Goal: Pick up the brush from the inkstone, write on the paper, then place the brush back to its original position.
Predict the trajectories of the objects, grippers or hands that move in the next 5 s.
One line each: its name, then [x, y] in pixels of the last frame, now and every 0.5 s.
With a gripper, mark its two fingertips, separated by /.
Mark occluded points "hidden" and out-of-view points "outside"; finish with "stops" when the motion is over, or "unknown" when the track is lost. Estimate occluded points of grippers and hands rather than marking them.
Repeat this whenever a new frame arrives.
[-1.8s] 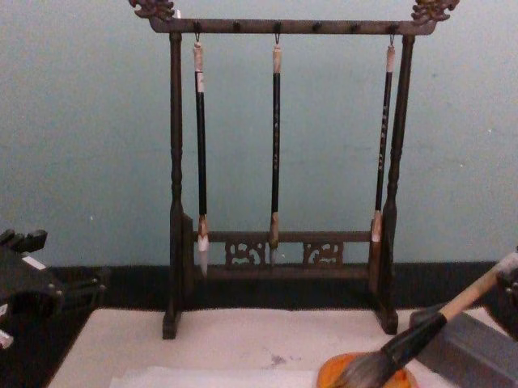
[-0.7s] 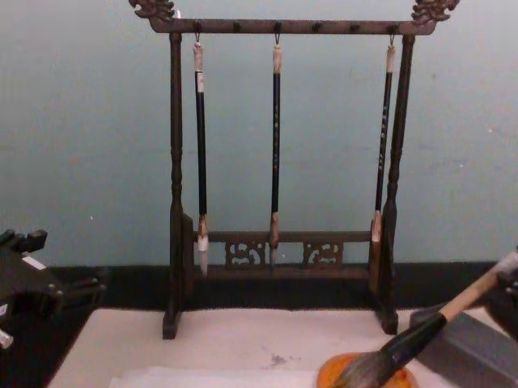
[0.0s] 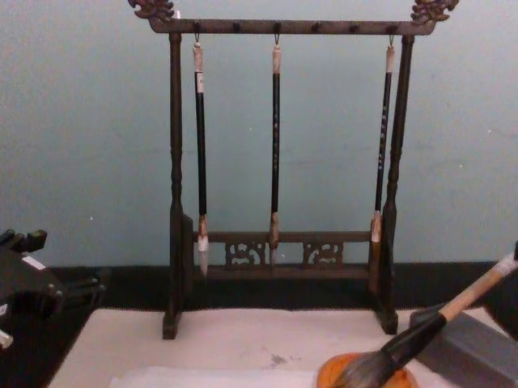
large calligraphy brush with wooden handle: [424, 331] [424, 331] [424, 331] [424, 331] [424, 330] [424, 329] [423, 329] [423, 328] [422, 325] [414, 308] [406, 291]
robot's right gripper: outside outside outside [493, 238]/[508, 293] [482, 237]/[498, 290] [484, 242]/[497, 285] [489, 255]/[494, 273] [492, 260]/[495, 270] [492, 260]/[495, 270] [492, 260]/[495, 270] [482, 218]/[485, 227]

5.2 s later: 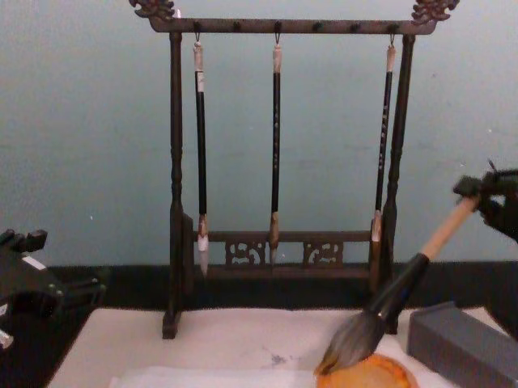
large calligraphy brush with wooden handle: [403, 285] [374, 277] [334, 276] [338, 268] [299, 274] [291, 298] [317, 310] [306, 300] [273, 301] [278, 323] [310, 310]
robot's right gripper: [465, 187]/[467, 196] [389, 156]/[395, 160] [321, 148]/[328, 147] [321, 141]/[330, 138] [302, 129]/[310, 129] [277, 169]/[285, 168] [311, 185]/[319, 184] [308, 166]/[317, 165] [269, 164]/[278, 163] [270, 190]/[279, 189] [308, 185]/[316, 184]

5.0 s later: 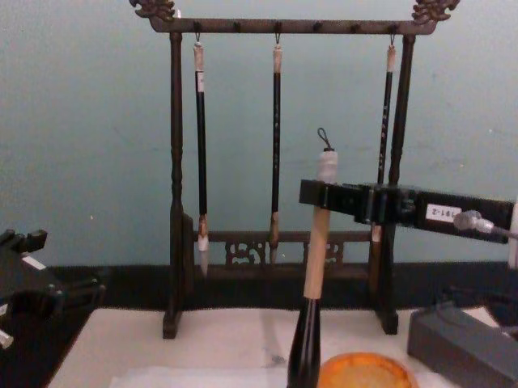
large calligraphy brush with wooden handle: [310, 310] [316, 299] [295, 258] [295, 256] [322, 236] [411, 244] [440, 269] [439, 287] [434, 301] [429, 316] [425, 320]
robot's right gripper: [308, 185]/[316, 184] [315, 175]/[323, 175] [310, 121]/[317, 124] [311, 118]/[318, 121] [347, 110]/[353, 114] [467, 140]/[472, 147] [506, 187]/[509, 197] [512, 215]/[515, 225] [508, 238]/[512, 248] [493, 245]/[497, 254] [487, 248]/[491, 257]

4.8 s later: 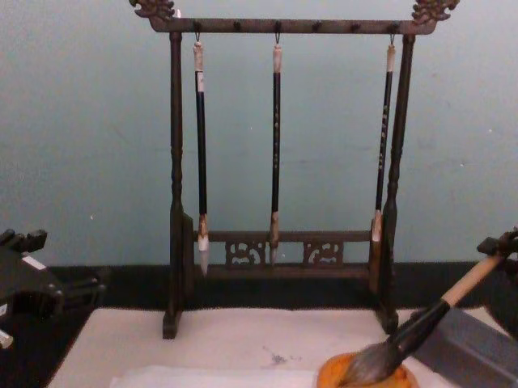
robot's right gripper: [490, 246]/[494, 255] [482, 250]/[486, 259] [482, 249]/[486, 259] [475, 236]/[489, 269] [473, 227]/[494, 279] [473, 227]/[494, 279] [473, 227]/[494, 279] [481, 233]/[501, 287] [499, 215]/outside [447, 246]/[509, 242] [445, 282]/[509, 262]

